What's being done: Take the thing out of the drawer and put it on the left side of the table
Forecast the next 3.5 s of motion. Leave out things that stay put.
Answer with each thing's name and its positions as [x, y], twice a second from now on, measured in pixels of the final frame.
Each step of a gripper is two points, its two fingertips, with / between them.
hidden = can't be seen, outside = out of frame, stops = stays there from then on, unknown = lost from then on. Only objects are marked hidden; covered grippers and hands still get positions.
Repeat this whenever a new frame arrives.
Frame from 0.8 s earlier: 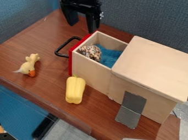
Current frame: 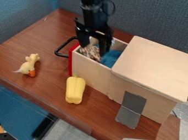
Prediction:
leopard-print plush toy: [91, 53] [92, 55] [93, 56] [78, 35] [62, 14] [52, 14] [45, 29] [40, 41]
black robot gripper: [84, 47]/[103, 56] [86, 53]/[101, 60] [88, 54]/[97, 59] outside outside outside outside [33, 26]/[49, 30]

